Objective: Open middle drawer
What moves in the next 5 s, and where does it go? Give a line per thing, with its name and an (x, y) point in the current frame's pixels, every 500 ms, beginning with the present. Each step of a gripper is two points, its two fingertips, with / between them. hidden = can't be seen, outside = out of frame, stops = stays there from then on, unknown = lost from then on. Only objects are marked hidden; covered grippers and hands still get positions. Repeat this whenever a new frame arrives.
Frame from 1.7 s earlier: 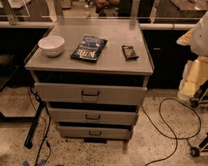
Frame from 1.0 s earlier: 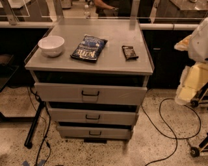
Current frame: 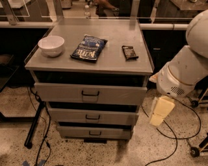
robot gripper: (150, 79)/(153, 125) (139, 94)/(141, 136) (134, 103)/(135, 142) (129, 110)/(129, 148) (126, 113)/(125, 149) (126, 116)/(123, 152) (126, 116)/(123, 150) (128, 115)/(123, 148) (127, 116)/(122, 149) (126, 117)/(119, 149) (124, 116)/(117, 146)

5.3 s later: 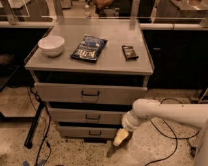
gray drawer with black handle: (93, 111) (93, 111) (93, 111) (93, 111) (93, 111) (93, 111) (93, 111) (93, 114) (93, 115) stops
robot gripper: (123, 116)/(115, 144) (124, 114)/(115, 140) (124, 112)/(115, 136) (125, 111)/(115, 134) (125, 110)/(115, 132) (125, 110)/(115, 131) (125, 111)/(116, 133) (126, 114)/(117, 137) (130, 116)/(121, 145) (133, 126)/(128, 156) (129, 121)/(122, 151)

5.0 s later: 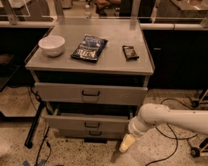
gray drawer with black handle: (93, 116) (93, 116) (93, 116) (93, 116) (92, 118) (92, 120) (92, 124) (91, 125) (91, 125) (91, 128) (91, 129)
robot gripper: (129, 121)/(122, 151) (126, 119)/(117, 146) (123, 117)/(113, 141) (122, 119)/(113, 143) (123, 120)/(114, 145) (124, 125)/(115, 154) (124, 131)/(117, 161) (123, 132)/(116, 161) (124, 133)/(119, 163) (127, 139)/(125, 165) (129, 144)/(130, 165)

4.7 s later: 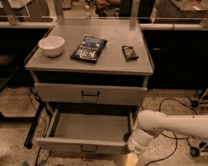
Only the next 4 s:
gray drawer with black handle: (91, 129) (91, 129) (91, 129) (91, 129) (91, 129) (91, 129) (91, 129) (91, 131) (90, 135)
robot gripper: (128, 141)/(128, 165) (130, 146)/(131, 165) (127, 143)/(128, 165) (124, 138)/(123, 165) (124, 136)/(120, 165) (125, 134)/(120, 162) (126, 136)/(121, 164) (127, 140)/(122, 165) (128, 145)/(124, 165)

